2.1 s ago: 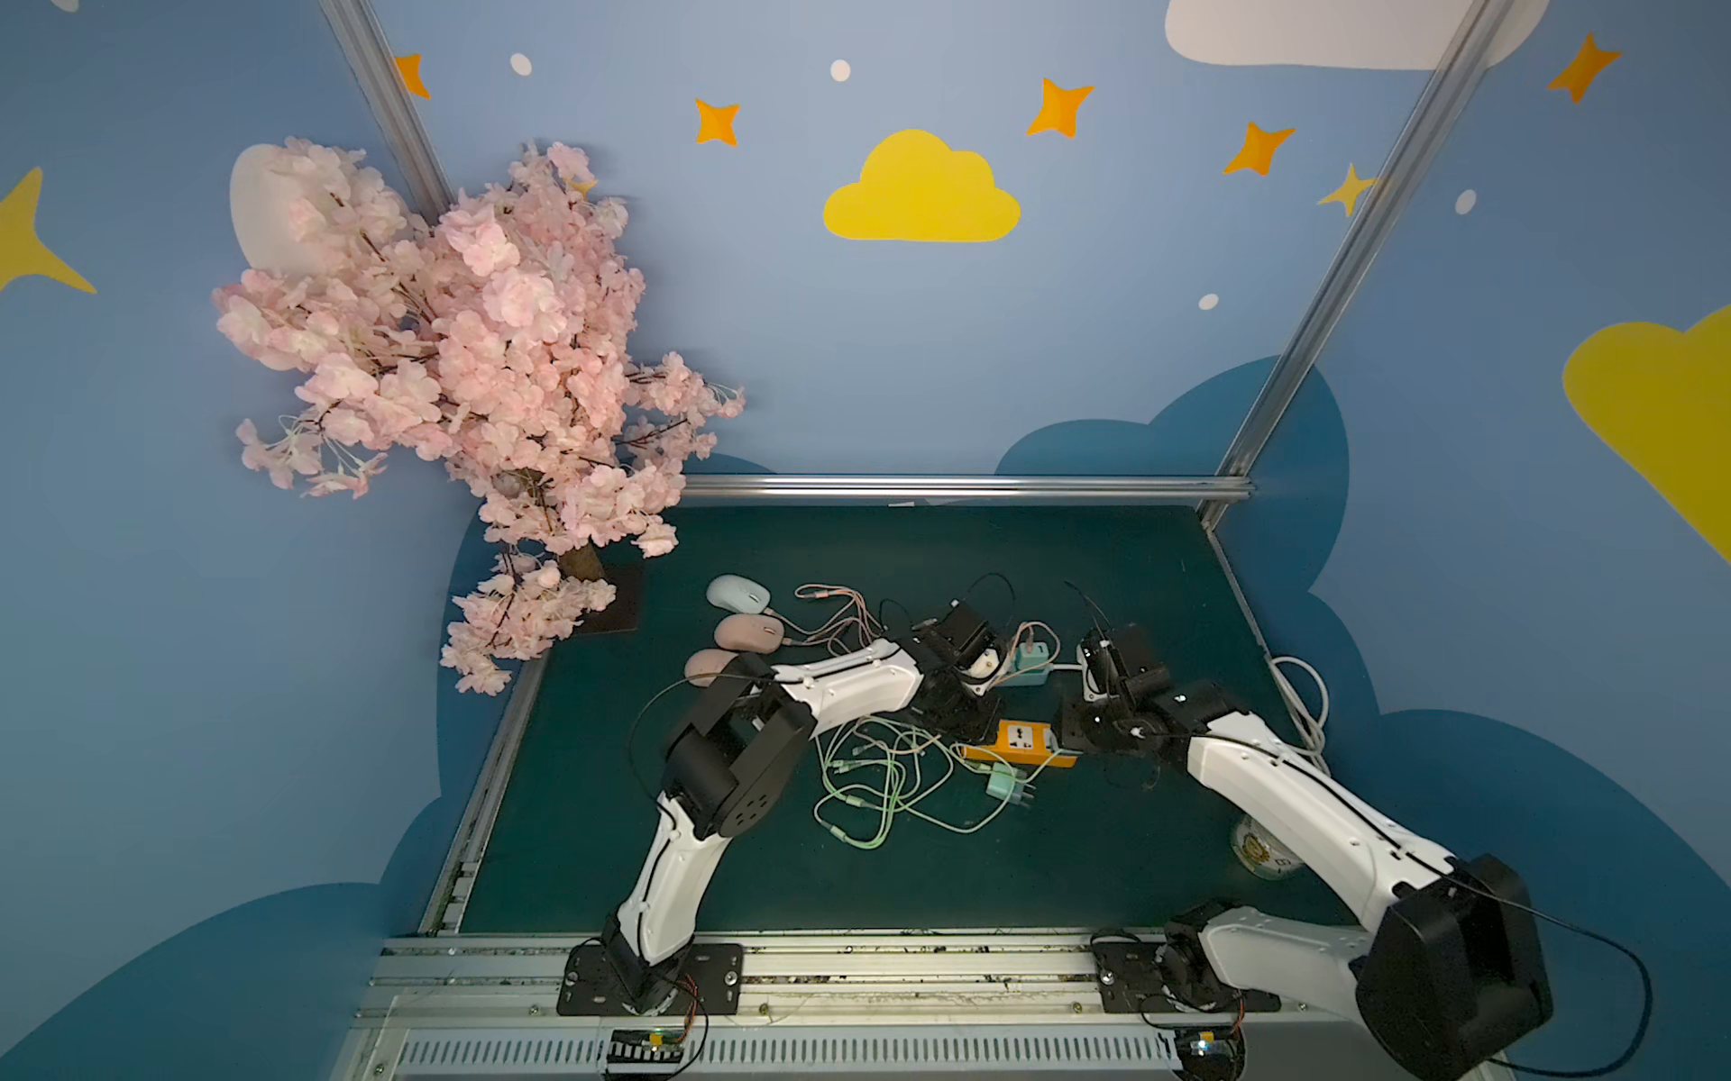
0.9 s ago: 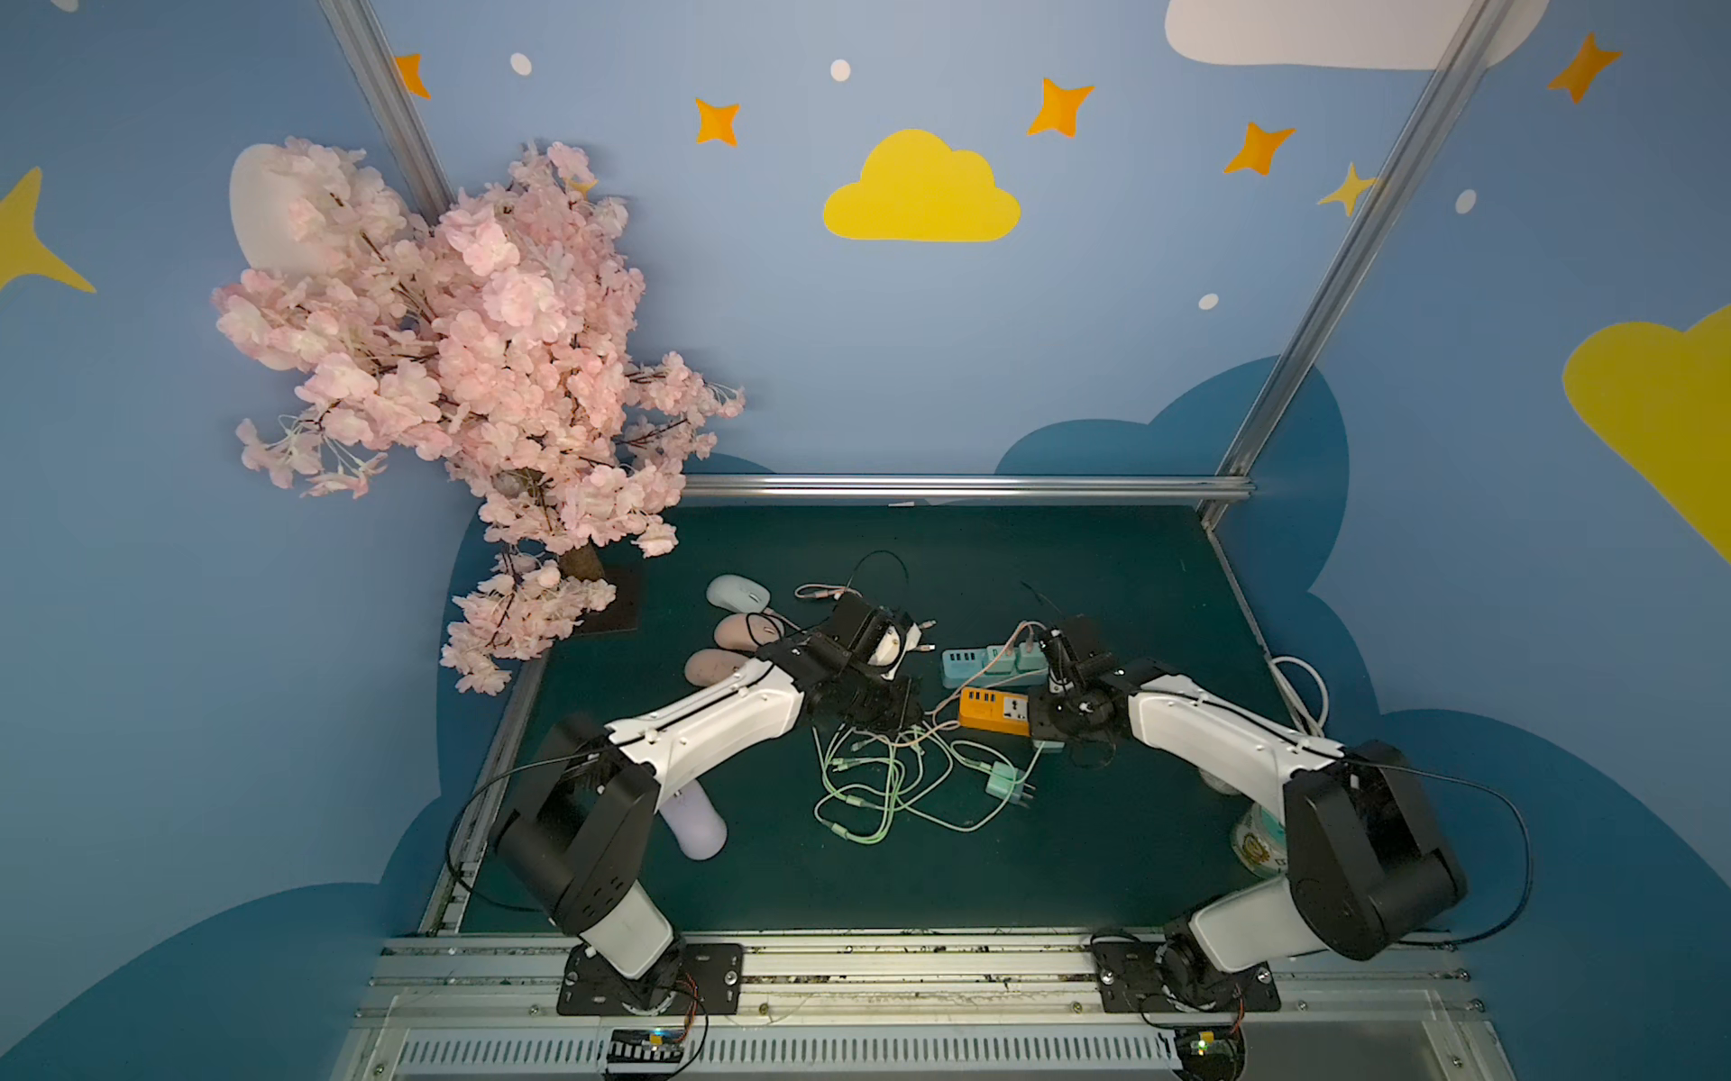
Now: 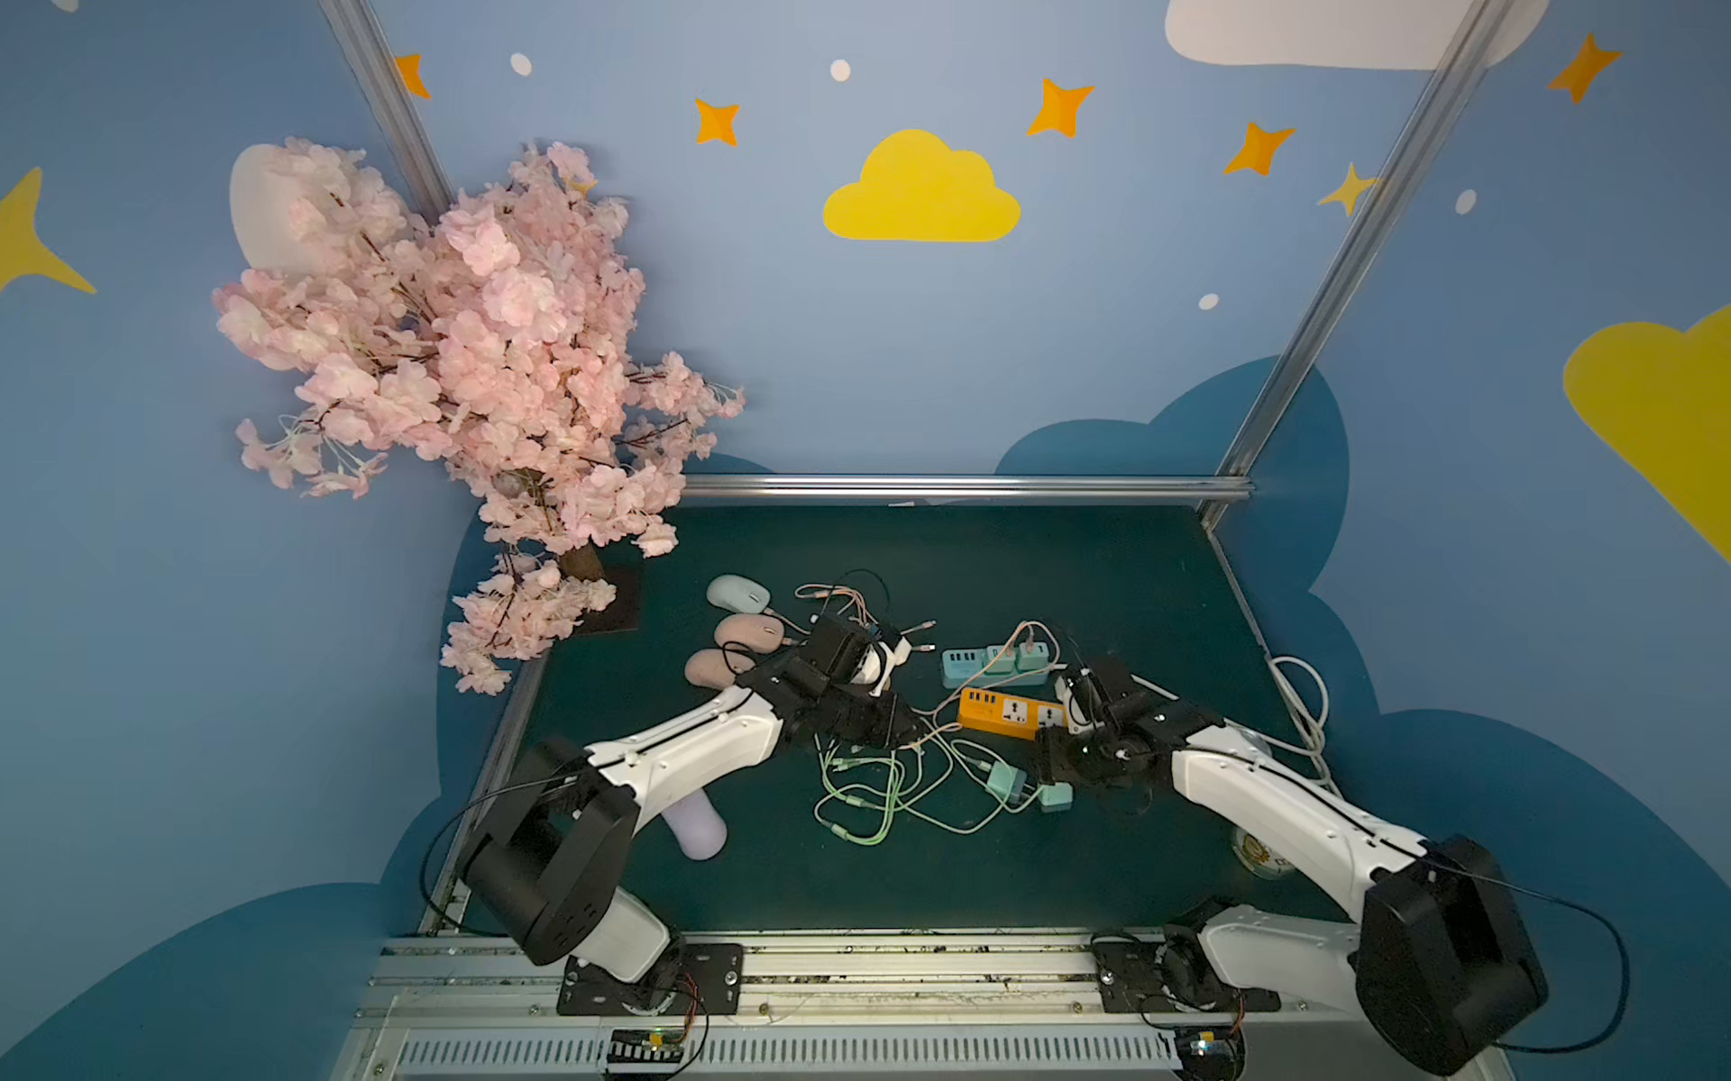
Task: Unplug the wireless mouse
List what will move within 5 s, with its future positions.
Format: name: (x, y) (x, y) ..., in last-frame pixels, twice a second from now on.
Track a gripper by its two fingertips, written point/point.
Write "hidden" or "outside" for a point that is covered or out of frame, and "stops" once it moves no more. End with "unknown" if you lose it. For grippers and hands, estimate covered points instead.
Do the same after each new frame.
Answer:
pink mouse: (719, 668) (719, 668) (719, 668) (719, 668) (719, 668) (719, 668) (721, 669) (738, 682) (777, 712) (816, 732) (857, 746)
light green charging cable: (882, 778) (882, 778) (882, 778) (882, 778) (882, 778) (882, 778) (882, 778) (887, 785) (902, 801) (916, 793) (934, 786)
left gripper: (903, 749)/(917, 724) (860, 726)/(868, 685) (787, 709)/(783, 663) (754, 703)/(746, 650) (749, 719)/(744, 670) (747, 719)/(741, 671) (749, 725)/(742, 680) (758, 746)/(748, 705) (774, 772)/(759, 736) (791, 776)/(786, 737) (815, 797)/(804, 749)
right gripper: (1036, 778)/(1041, 743) (1013, 727)/(1010, 693) (898, 705)/(899, 675) (811, 702)/(815, 673) (798, 700)/(803, 676) (794, 706)/(798, 689) (797, 707)/(800, 692) (816, 716)/(817, 702) (848, 742)/(845, 726) (872, 740)/(869, 724) (893, 742)/(890, 725)

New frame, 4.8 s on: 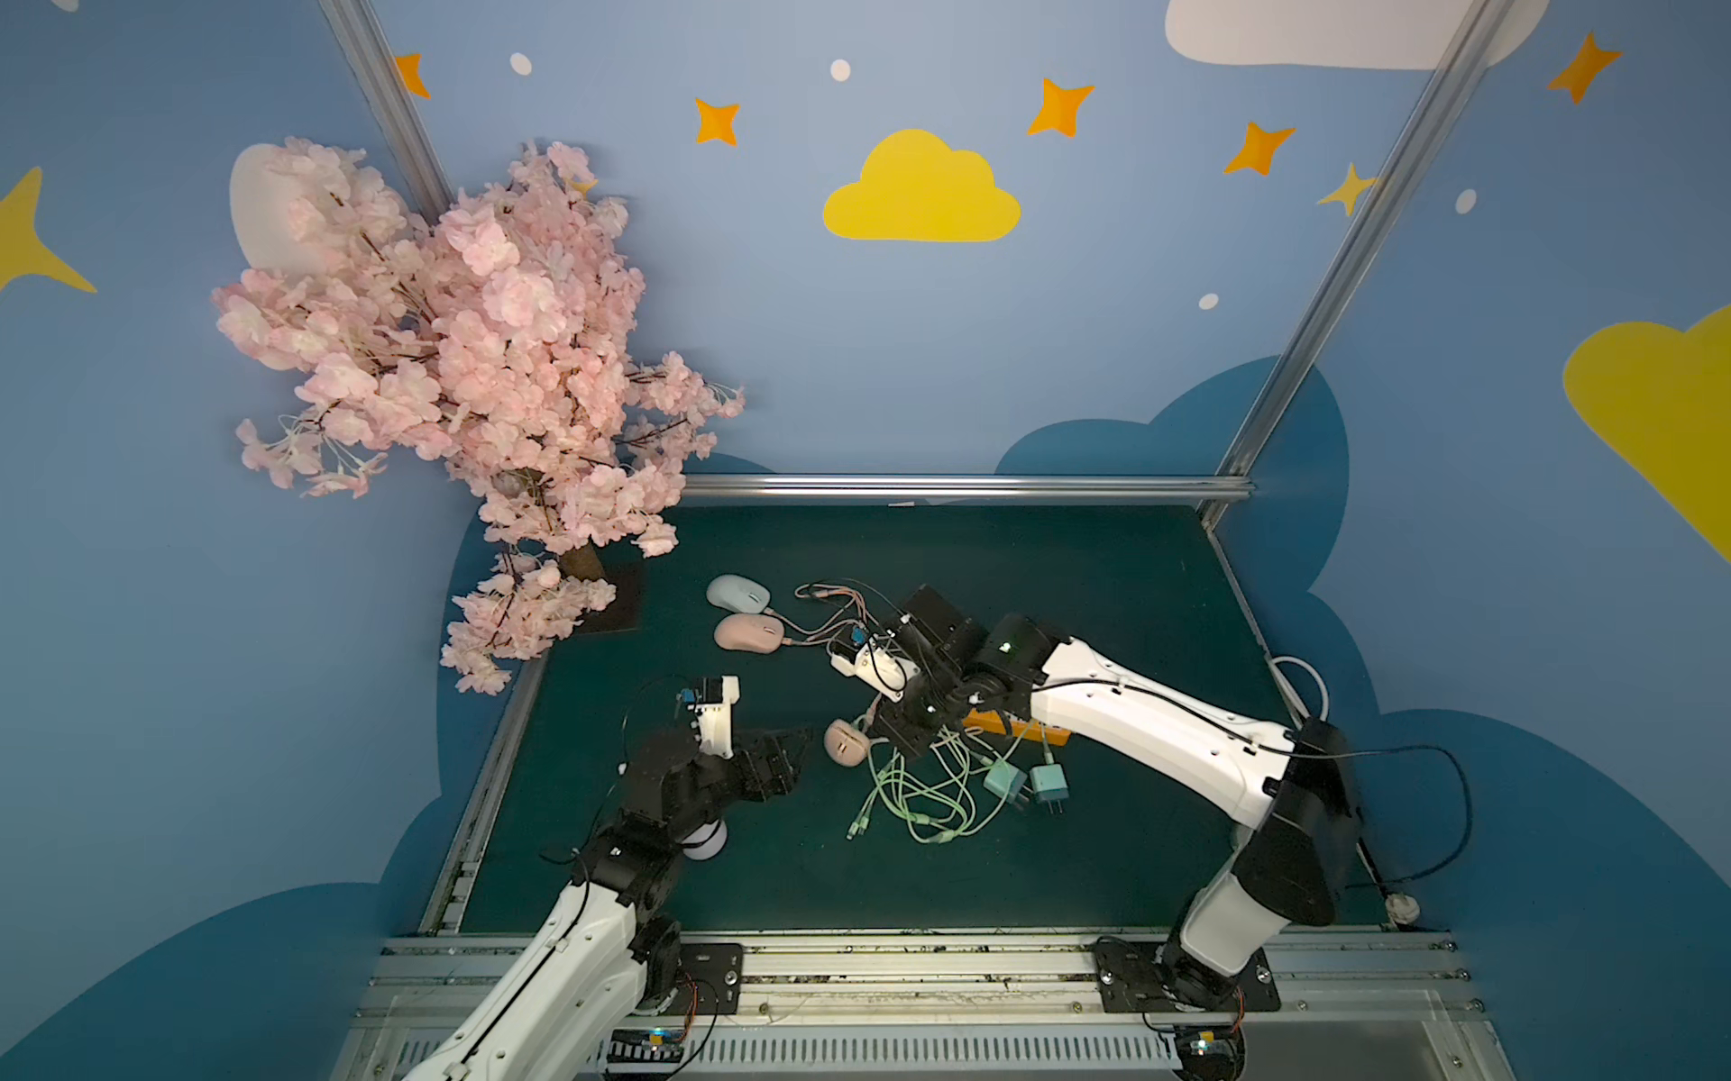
pink mouse: (847, 740) (878, 756) (894, 782) (868, 803) (855, 809) (853, 804) (850, 801) (831, 782) stops
left gripper: (798, 781)/(792, 740) (849, 829)/(828, 765) (876, 853)/(847, 779) (873, 843)/(850, 786) (871, 836)/(849, 788) (867, 831)/(843, 786) (863, 826)/(839, 784) (841, 810)/(817, 776) stops
right gripper: (882, 735)/(879, 719) (915, 754)/(913, 738) (944, 782)/(942, 765) (909, 790)/(906, 772) (883, 784)/(880, 766) (873, 768)/(870, 751) (869, 761)/(866, 745) (870, 765)/(868, 747) (851, 752)/(848, 730) (832, 740)/(831, 717) (826, 739)/(826, 718)

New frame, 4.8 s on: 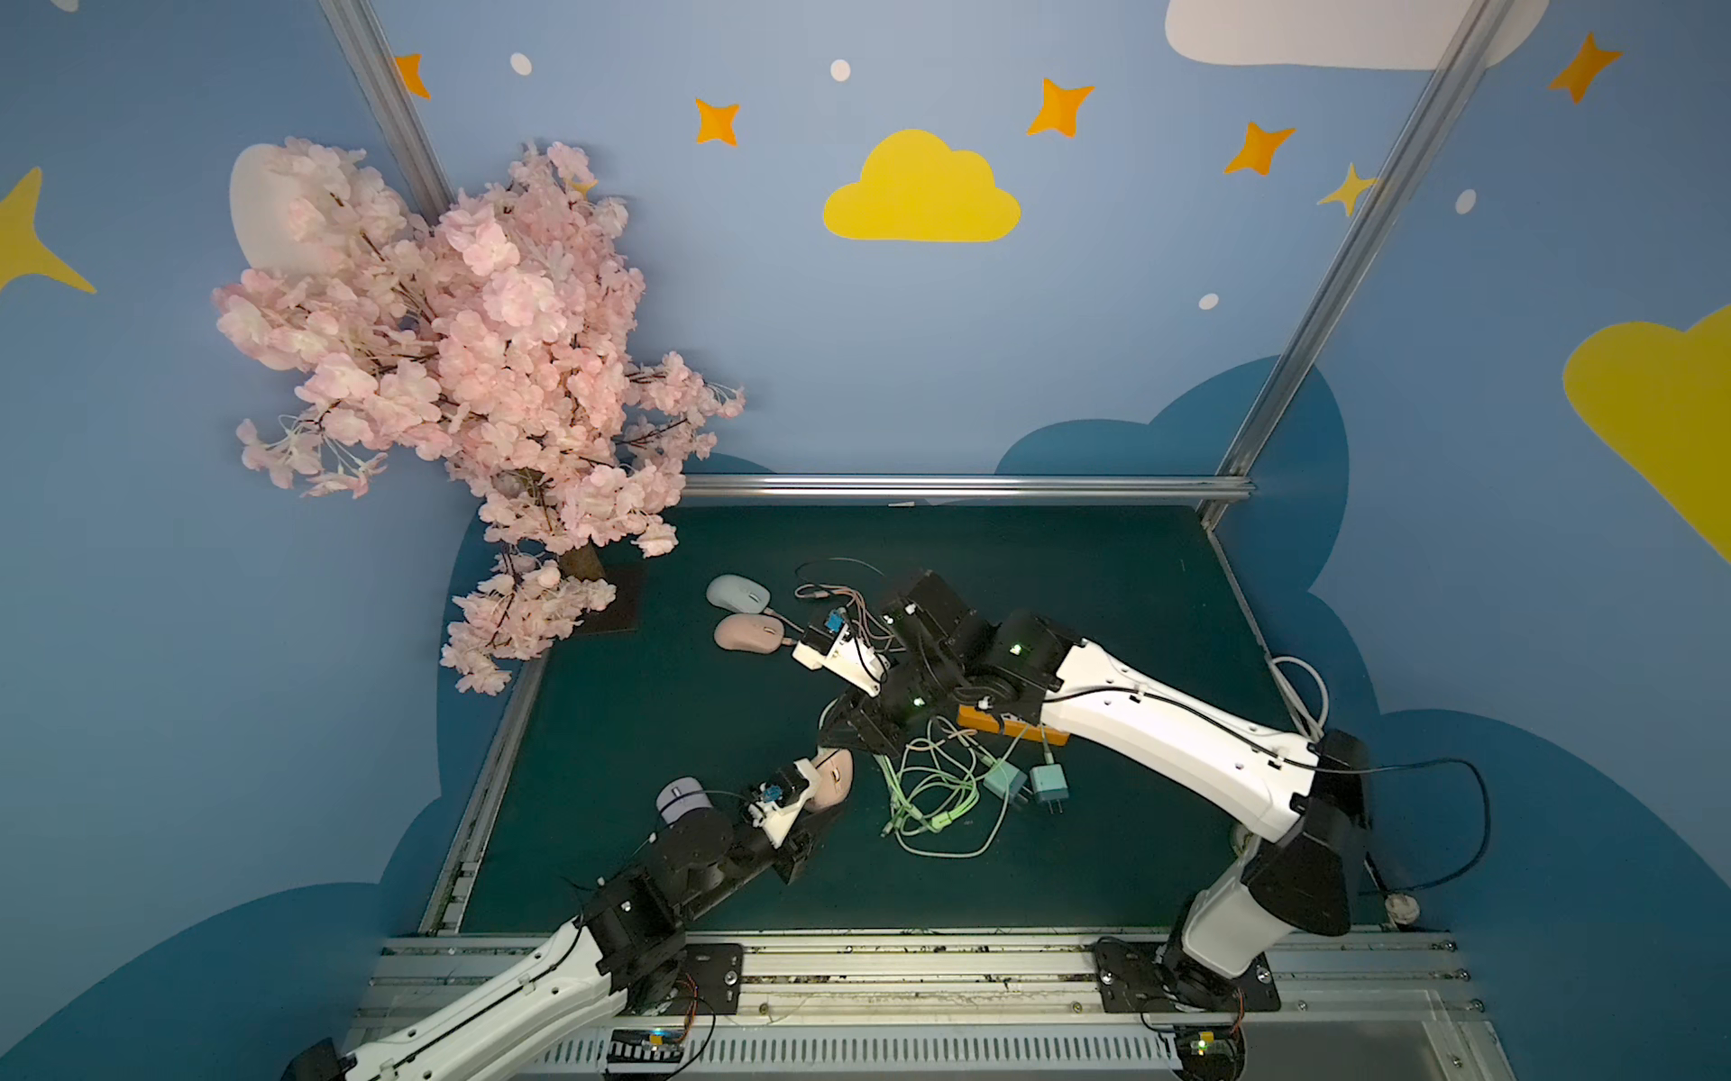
light green charging cable: (933, 789) (930, 785) (928, 781) (925, 781) (925, 778) (923, 774) (918, 766) (915, 760) (908, 751) (900, 753) (898, 765)
right gripper: (828, 740)/(828, 719) (824, 736)/(824, 718) (819, 732)/(819, 716) (819, 727)/(819, 711) (820, 719)/(820, 703) (831, 719)/(831, 703) (834, 718)/(834, 701) (838, 695)/(836, 678) (828, 674)/(827, 658) (799, 696)/(797, 680) (832, 678)/(830, 654)

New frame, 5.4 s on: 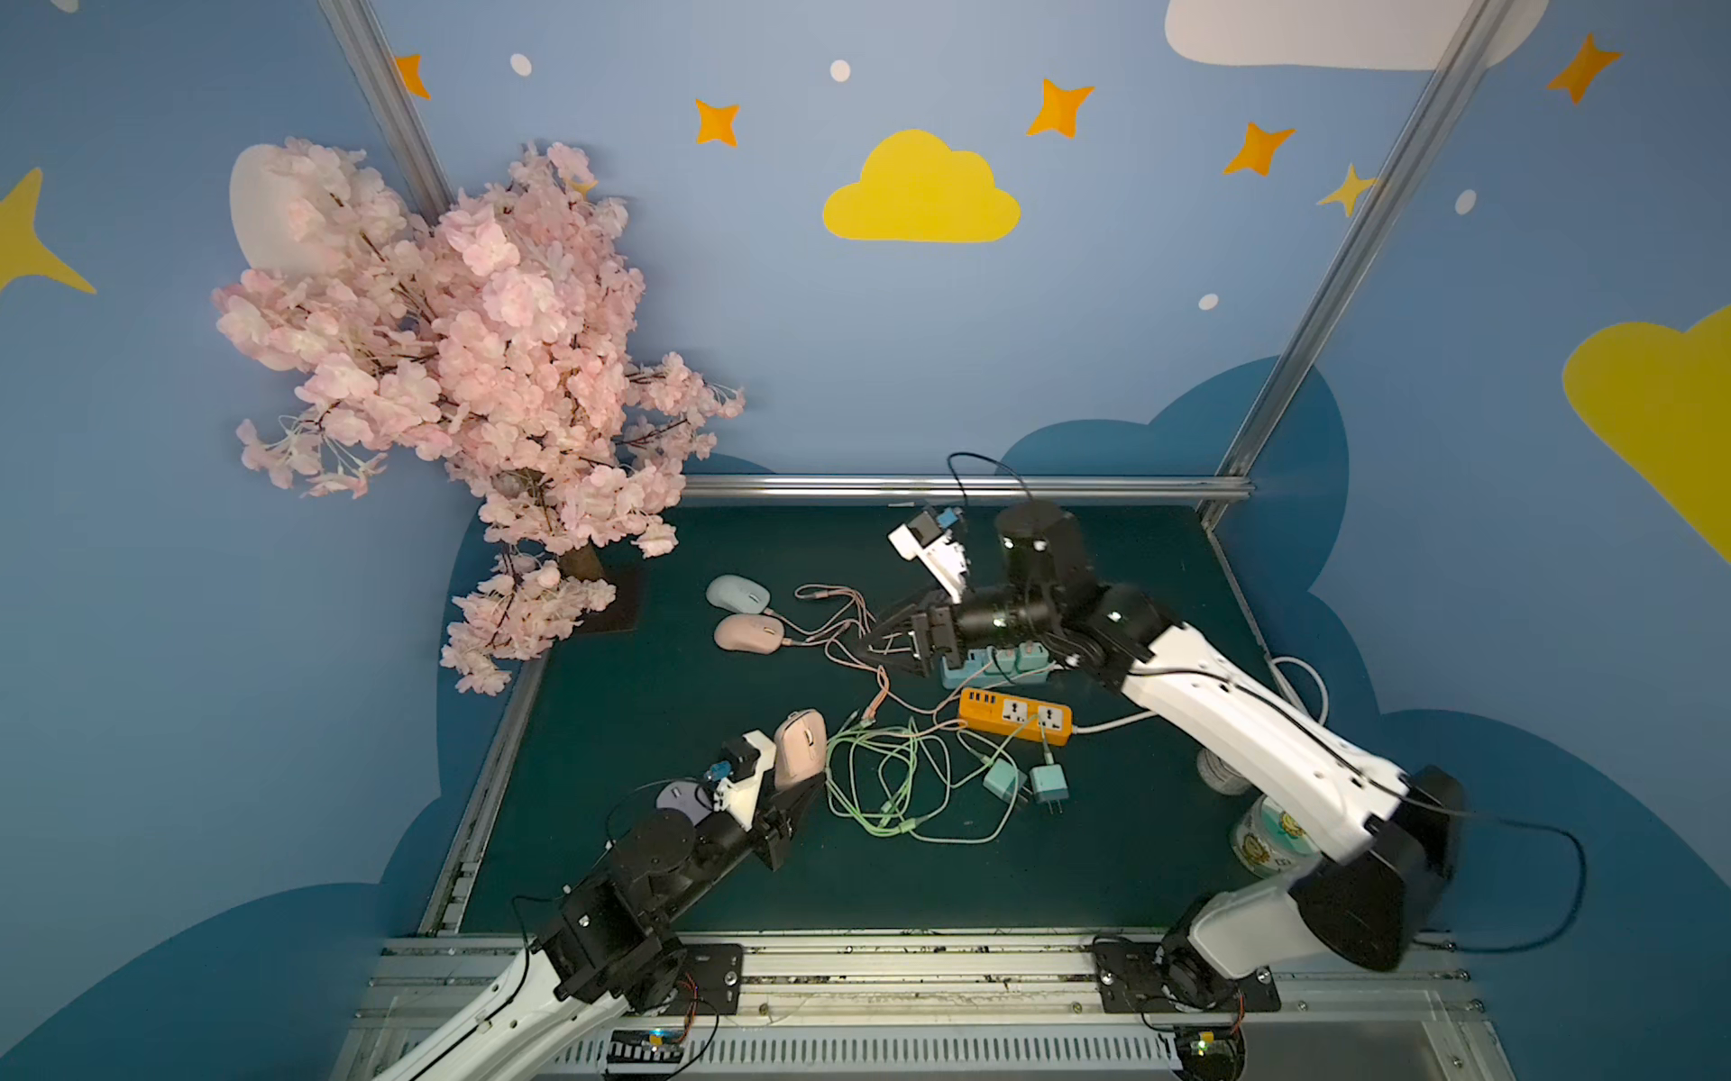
pink mouse: (801, 749) (755, 689) (771, 711) (771, 722) stops
left gripper: (819, 773)/(776, 746) (776, 703)/(736, 689) (790, 711)/(749, 692) (792, 711)/(755, 695) (853, 686)/(836, 665) (914, 662)/(917, 635) (955, 657)/(966, 635) (944, 681)/(952, 654) stops
right gripper: (871, 654)/(871, 622) (944, 711)/(944, 678) (941, 703)/(941, 678) (949, 700)/(947, 673) (982, 678)/(982, 647) (1014, 657)/(1017, 622) (984, 622)/(968, 600) (1006, 643)/(974, 624) (1011, 636)/(978, 624) (1016, 626)/(979, 617) (1026, 622)/(1012, 588)

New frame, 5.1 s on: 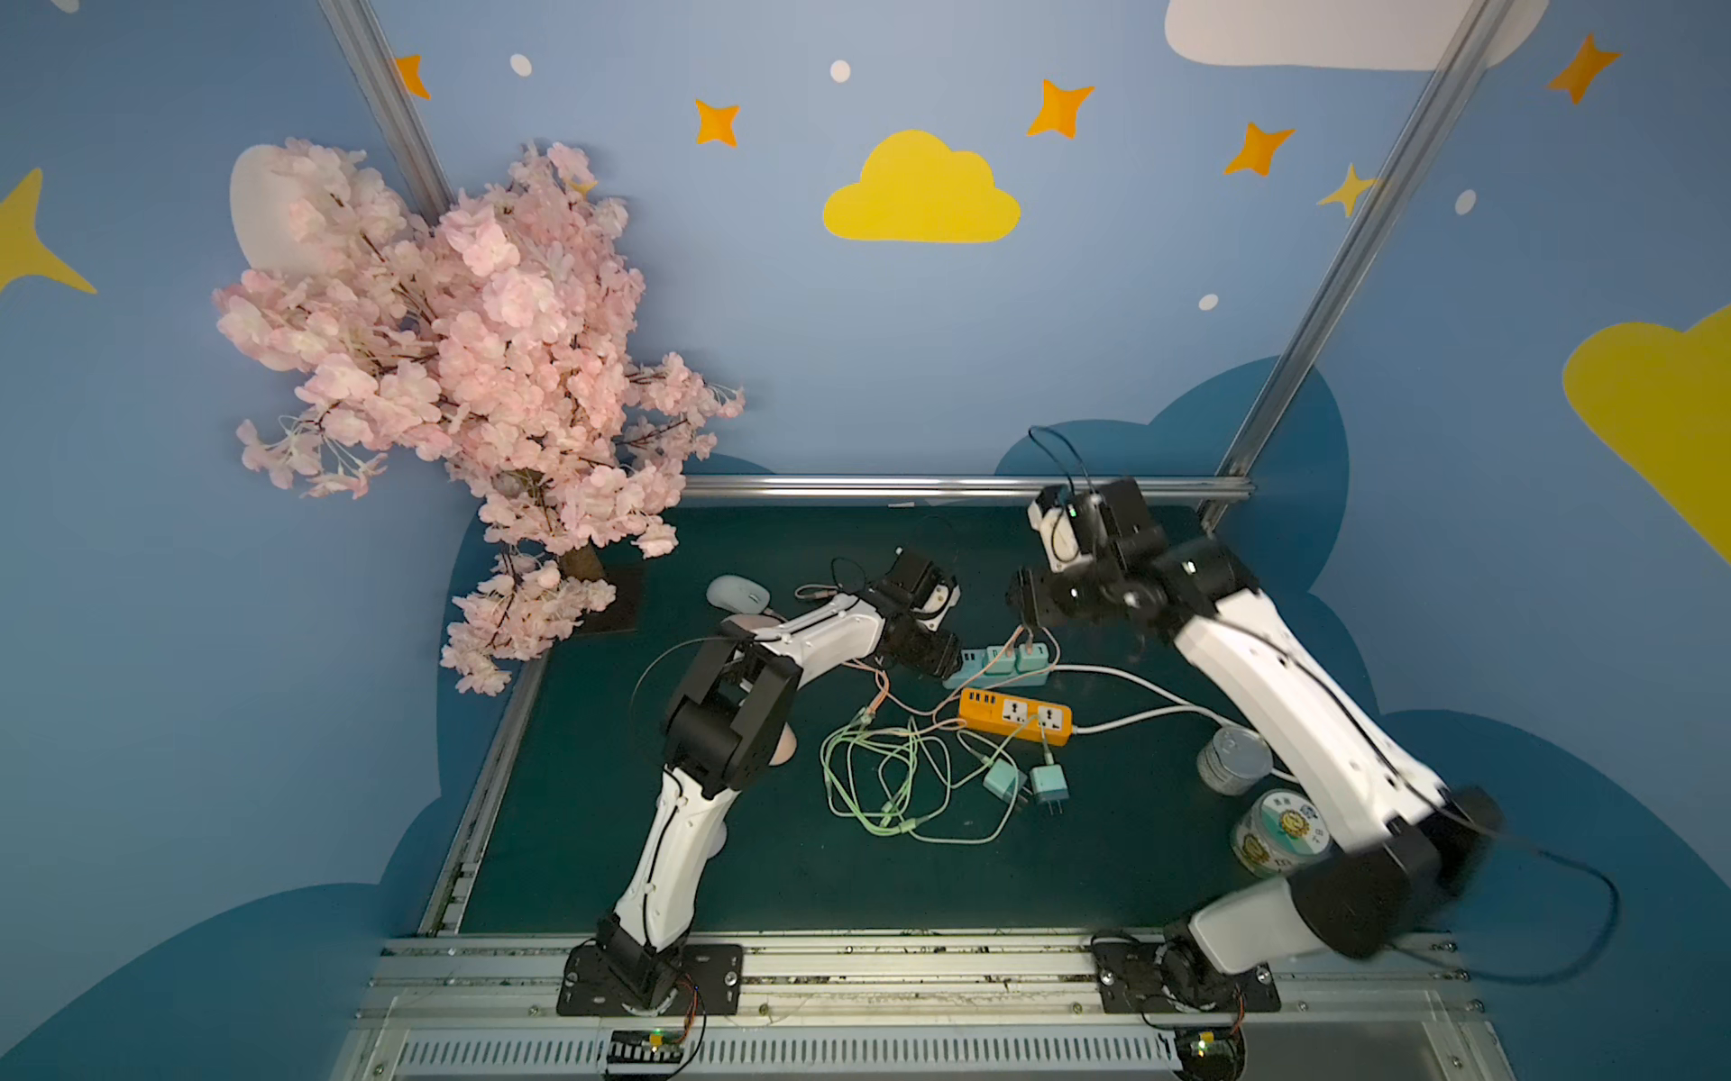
teal charger plug: (1003, 657) (1003, 657) hidden hidden hidden hidden hidden hidden hidden (1097, 690) (1109, 697)
left gripper: (952, 678)/(963, 651) (952, 678)/(963, 651) (952, 678)/(963, 651) (952, 678)/(963, 651) (952, 678)/(963, 651) (953, 678)/(964, 651) (953, 679)/(964, 652) (933, 683)/(945, 657) (894, 679)/(908, 653) (859, 661)/(864, 630) (814, 648)/(816, 610)
right gripper: (1028, 622)/(1017, 584) (1009, 686)/(1006, 651) (990, 677)/(989, 648) (986, 673)/(987, 648) (983, 675)/(986, 650) (988, 677)/(990, 652) (1008, 682)/(1008, 657) (1065, 703)/(1060, 675) (1077, 702)/(1060, 680) (1056, 689)/(1037, 664) (895, 616)/(895, 589)

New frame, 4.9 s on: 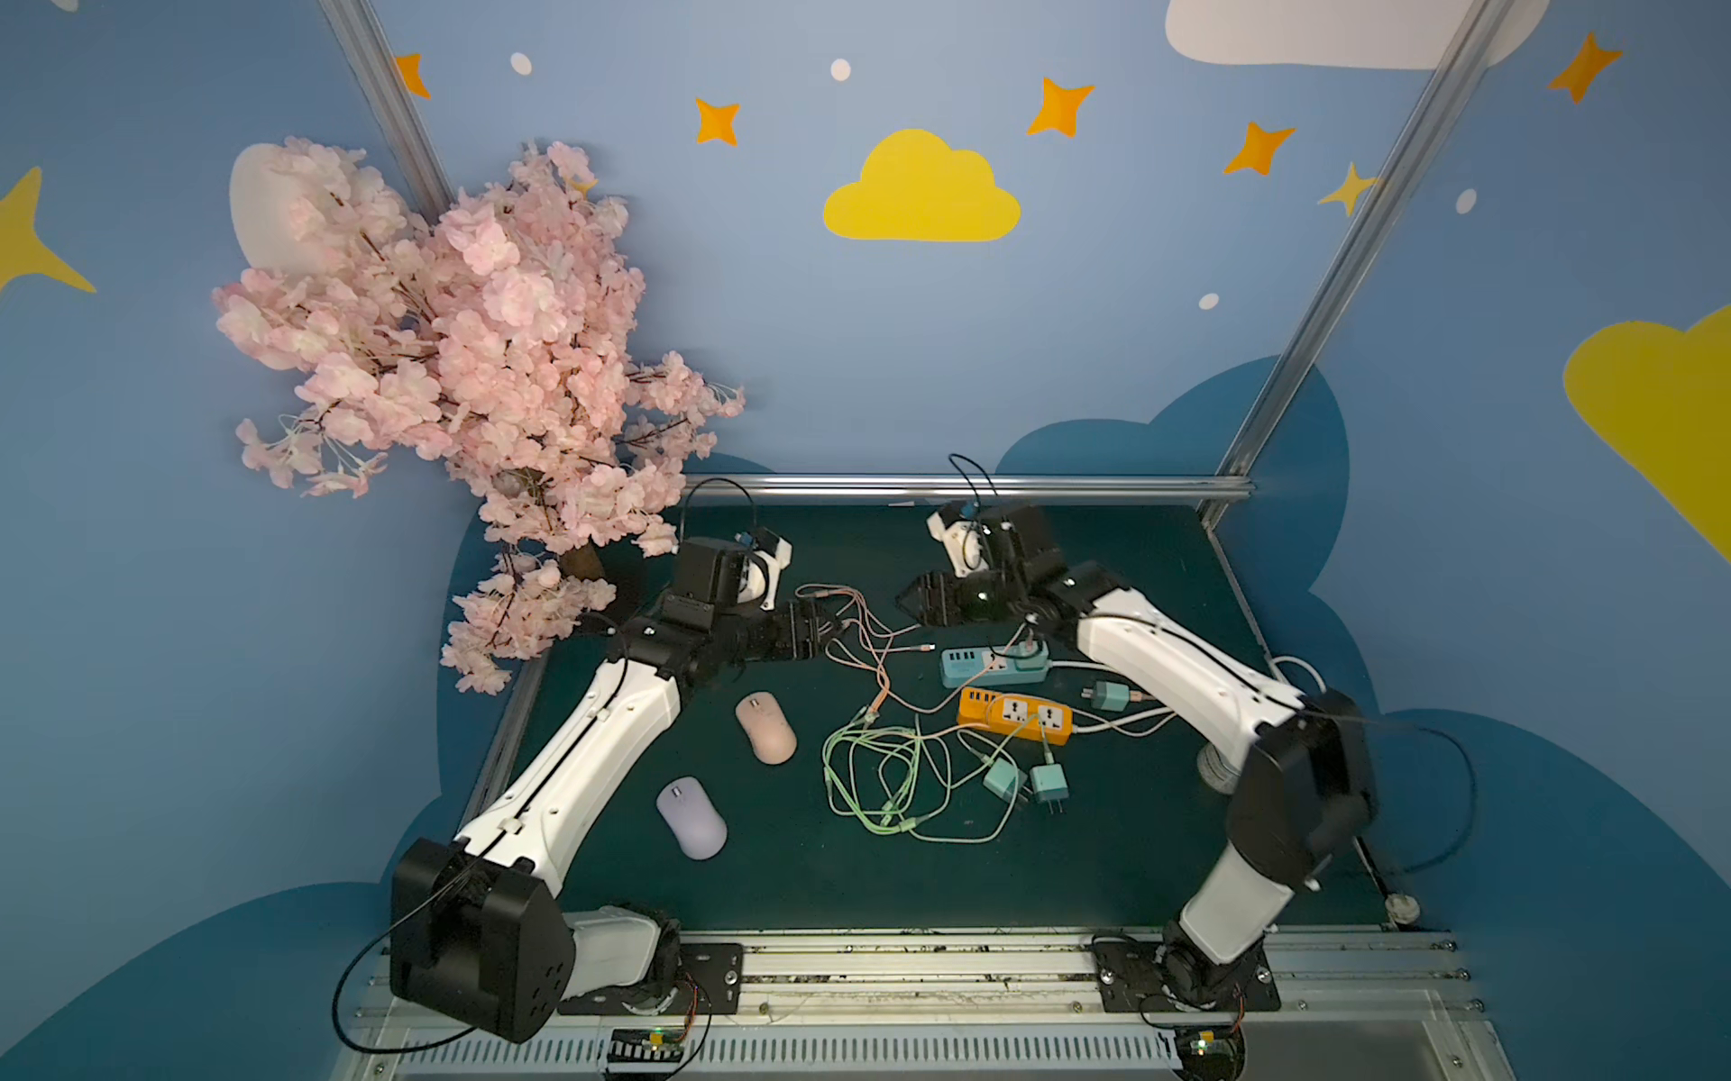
pink mouse: hidden (749, 632) (749, 632) (749, 637) (752, 648) stops
pink charging cable: (855, 635) (855, 636) (861, 646) (866, 661) (873, 676) stops
left gripper: (819, 651)/(822, 613) (782, 630)/(779, 592) (784, 630)/(779, 592) (783, 629)/(778, 591) (781, 625)/(776, 589) (778, 613)/(774, 580) (778, 591)/(775, 557) stops
right gripper: (906, 613)/(906, 586) (830, 631)/(830, 604) (819, 643)/(821, 621) (811, 659)/(808, 641) (806, 678)/(798, 662) (818, 696)/(812, 679) (833, 677)/(828, 661) (827, 669)/(823, 650) (820, 664)/(819, 643) (829, 668)/(825, 650) (838, 673)/(830, 657)

